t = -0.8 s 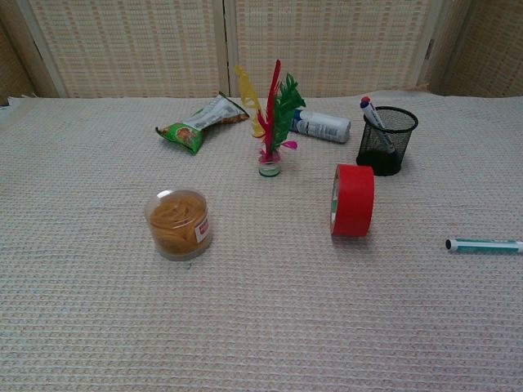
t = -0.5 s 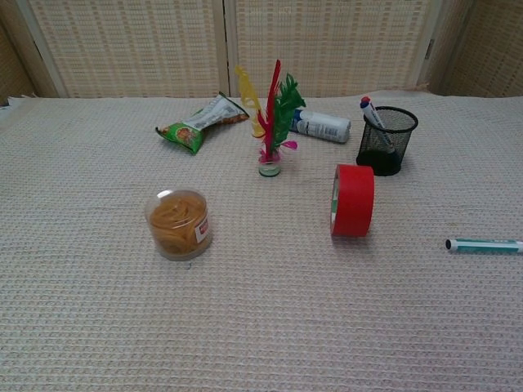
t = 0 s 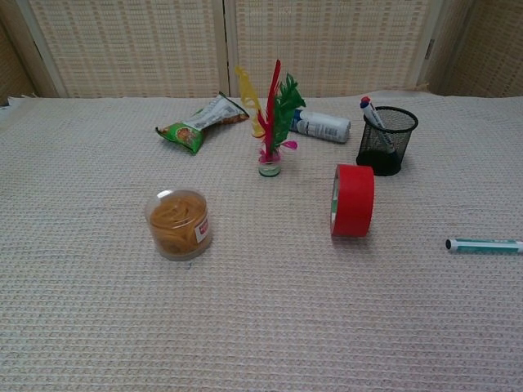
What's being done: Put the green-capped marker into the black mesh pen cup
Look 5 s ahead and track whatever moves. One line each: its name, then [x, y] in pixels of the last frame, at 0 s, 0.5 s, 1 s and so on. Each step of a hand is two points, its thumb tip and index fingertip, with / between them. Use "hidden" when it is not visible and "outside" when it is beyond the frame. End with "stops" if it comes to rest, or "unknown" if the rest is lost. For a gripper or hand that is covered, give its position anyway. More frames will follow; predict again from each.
green and white marker: [493, 246] [493, 246] [493, 246] [493, 246] [493, 246] [491, 245] [486, 230] [453, 162] [418, 82] [402, 81] [398, 114]
five-fingered robot hand: outside outside [487, 256]/[461, 230] [475, 255]/[451, 231] [467, 255]/[451, 235] [465, 253]/[456, 237] [461, 236]/[454, 219] [439, 156]/[436, 134] [412, 65]/[414, 39] [396, 63]/[399, 41] [393, 102]/[396, 84]

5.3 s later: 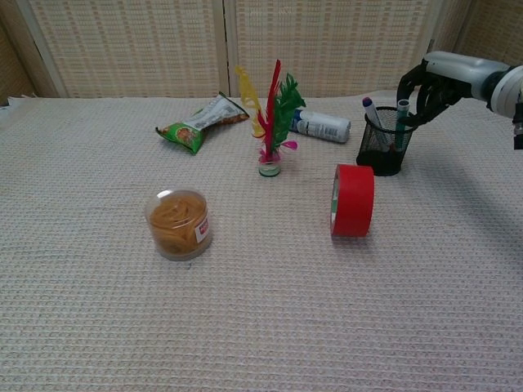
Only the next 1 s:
green and white marker: [400, 127] [381, 128] [381, 128]
five-fingered robot hand: [400, 120]/[401, 100] [395, 107]/[390, 90] [457, 32]/[440, 2]

